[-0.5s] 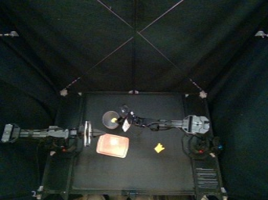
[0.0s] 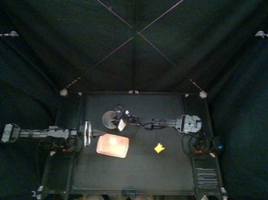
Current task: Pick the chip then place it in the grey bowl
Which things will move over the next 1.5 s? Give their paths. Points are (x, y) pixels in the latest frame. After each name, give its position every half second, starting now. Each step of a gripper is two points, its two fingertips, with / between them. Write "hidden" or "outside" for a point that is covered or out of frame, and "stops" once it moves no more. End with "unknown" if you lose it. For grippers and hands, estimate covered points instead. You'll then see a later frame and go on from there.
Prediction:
right gripper: (111, 121)/(112, 119) (124, 125)/(125, 122) (138, 130)/(139, 127) (153, 135)/(153, 132)

